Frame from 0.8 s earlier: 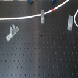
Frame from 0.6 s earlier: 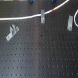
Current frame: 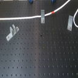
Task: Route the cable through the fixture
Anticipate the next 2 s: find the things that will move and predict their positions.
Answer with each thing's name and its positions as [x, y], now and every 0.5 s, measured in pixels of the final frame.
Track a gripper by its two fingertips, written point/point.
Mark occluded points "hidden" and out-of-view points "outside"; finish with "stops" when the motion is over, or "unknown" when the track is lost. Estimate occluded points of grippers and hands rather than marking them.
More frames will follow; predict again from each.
robot gripper: outside outside [71, 1]/[71, 0] [65, 4]/[66, 2] [62, 6]/[63, 4]

